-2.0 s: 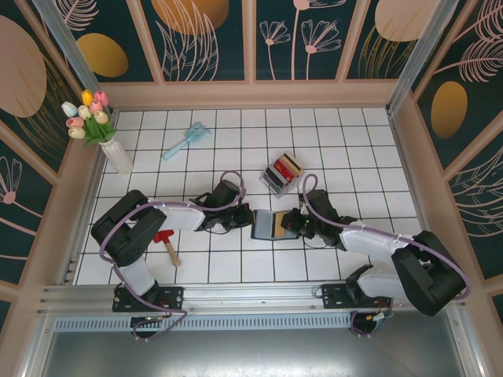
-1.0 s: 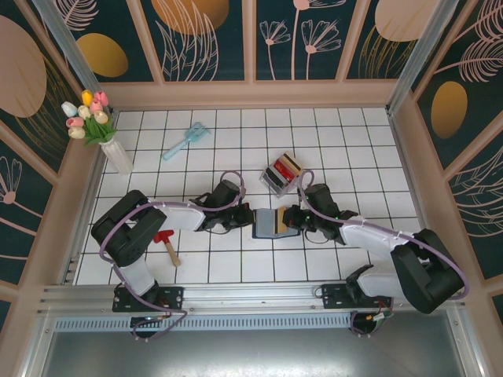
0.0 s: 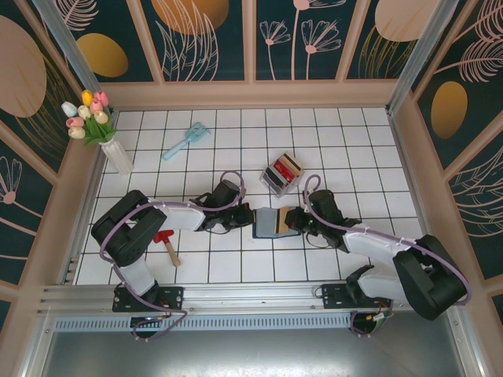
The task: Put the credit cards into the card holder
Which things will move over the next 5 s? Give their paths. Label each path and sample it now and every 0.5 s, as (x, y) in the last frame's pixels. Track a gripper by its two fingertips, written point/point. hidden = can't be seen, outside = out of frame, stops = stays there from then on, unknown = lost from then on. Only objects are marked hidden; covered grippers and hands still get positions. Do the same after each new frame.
gold credit card: (284, 221) (284, 220) (284, 218) (276, 219) (272, 220) (270, 221) (270, 221) (269, 221) (266, 218) stops
robot's left gripper: (253, 220)/(253, 220) (253, 220)/(254, 220) (253, 220)/(254, 220) (253, 220)/(254, 220) (253, 219)/(254, 219) (254, 219)/(254, 219) (254, 219)/(255, 219) (254, 219)/(254, 219) (246, 201)/(255, 198) (249, 171)/(261, 165) (253, 176)/(262, 169)
robot's right gripper: (286, 218)/(286, 218) (286, 217)/(286, 217) (284, 216)/(285, 216) (277, 217)/(278, 217) (272, 218)/(278, 220) (274, 221)/(276, 221) (276, 218)/(279, 219) (272, 214)/(276, 215) (288, 164)/(298, 165) (282, 166)/(292, 164) (273, 174)/(282, 170)

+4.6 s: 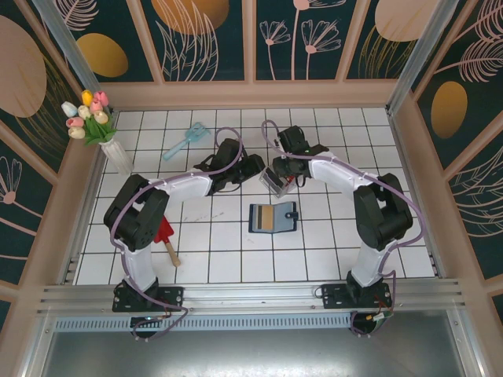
robot's right gripper: (279, 168)/(289, 165) (273, 175)/(283, 171) (274, 178)/(283, 173) (276, 176)/(284, 172) (278, 175)/(286, 170) (278, 174)/(287, 170) (279, 171)/(286, 168) (278, 173)/(286, 169) (279, 172)/(286, 168) (276, 170)/(284, 165) (278, 173)/(286, 169)

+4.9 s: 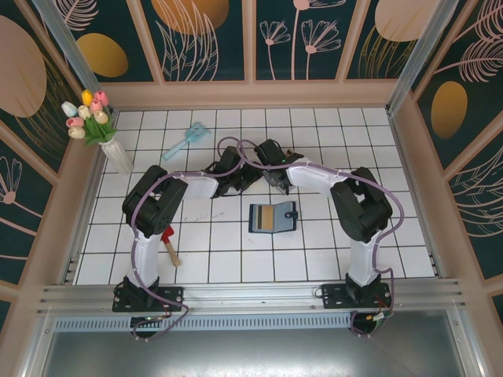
black credit card: hidden hidden hidden hidden (281, 152) (278, 155) (273, 159) (268, 172) (265, 196) (266, 213) (269, 217)
robot's left gripper: (254, 178)/(262, 172) (254, 178)/(262, 172) (254, 178)/(262, 172) (254, 179)/(262, 172) (249, 172)/(259, 164) (259, 163)/(266, 156) (265, 161)/(268, 157) (264, 165)/(264, 165) (260, 204)/(261, 203) (261, 212)/(261, 212) (263, 216)/(264, 216)
robot's right gripper: (278, 174)/(286, 169) (281, 171)/(288, 167) (284, 168)/(285, 167) (285, 166)/(285, 166) (282, 153)/(282, 153) (286, 153)/(287, 153) (280, 155)/(280, 155) (282, 161)/(287, 164) (288, 203)/(296, 207) (288, 209)/(295, 212) (290, 214)/(297, 216)

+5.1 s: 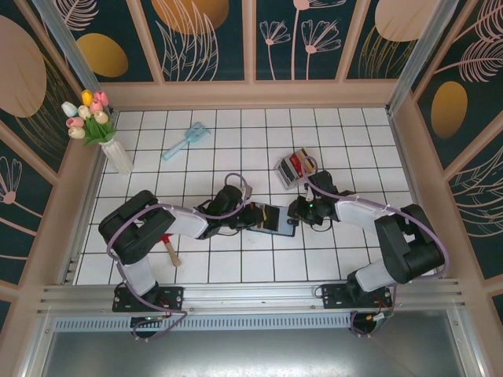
blue card holder: (272, 219) (271, 220) (267, 219) (263, 217) stops
gold credit card: (264, 218) (263, 218) (260, 217) (257, 217) (254, 217) stops
robot's left gripper: (264, 217)/(265, 217) (269, 218)/(269, 218) (275, 220)/(280, 219) (267, 218)/(277, 217) (260, 216)/(268, 215) (260, 217)/(263, 217) (250, 217)/(254, 217) (253, 183)/(265, 180) (270, 166)/(282, 160) (274, 171)/(284, 165) (274, 175)/(283, 169)
robot's right gripper: (290, 214)/(297, 217) (289, 214)/(296, 216) (289, 214)/(295, 216) (293, 207)/(300, 209) (286, 197)/(286, 198) (268, 206)/(269, 206) (270, 209)/(271, 209) (291, 159)/(300, 161) (310, 149)/(322, 151) (297, 155)/(306, 155) (295, 162)/(305, 160)

